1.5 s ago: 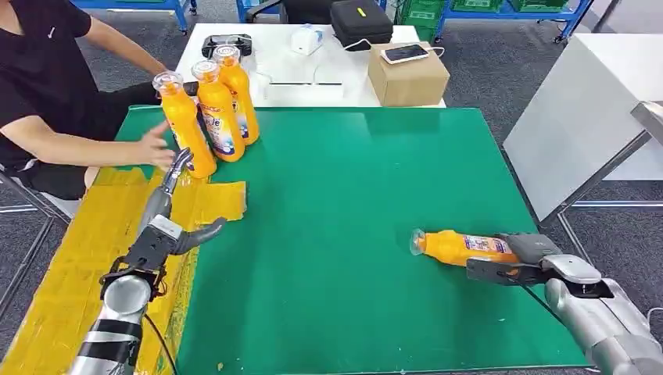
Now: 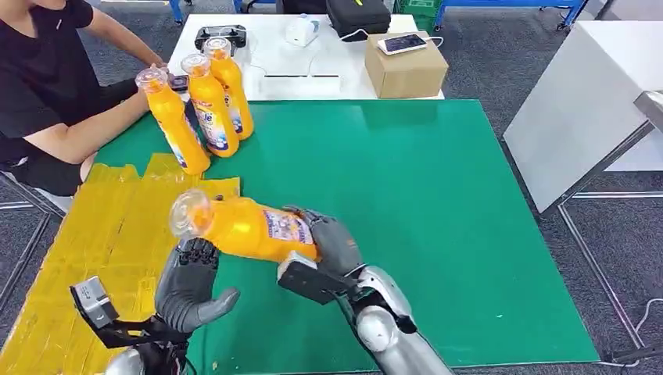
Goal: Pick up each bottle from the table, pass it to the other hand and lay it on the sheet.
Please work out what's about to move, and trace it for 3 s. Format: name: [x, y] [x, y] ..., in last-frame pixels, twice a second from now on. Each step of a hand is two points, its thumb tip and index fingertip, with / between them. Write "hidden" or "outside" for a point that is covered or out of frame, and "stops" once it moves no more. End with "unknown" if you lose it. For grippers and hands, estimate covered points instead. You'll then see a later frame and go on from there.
orange juice bottle: [249, 230] [208, 225] [221, 230] [228, 244] [228, 263] [224, 266] [221, 265]
left robot hand: [236, 293]/[210, 237] [228, 265]/[203, 185] [242, 262]/[219, 180] [248, 268]/[239, 193] [245, 283]/[251, 229] [243, 284]/[241, 243] [241, 279]/[235, 238]
right robot hand: [290, 258]/[285, 209] [236, 260]/[236, 211] [241, 266]/[245, 226] [244, 280]/[249, 242] [243, 299]/[247, 258] [245, 305]/[244, 251] [250, 310]/[242, 233]

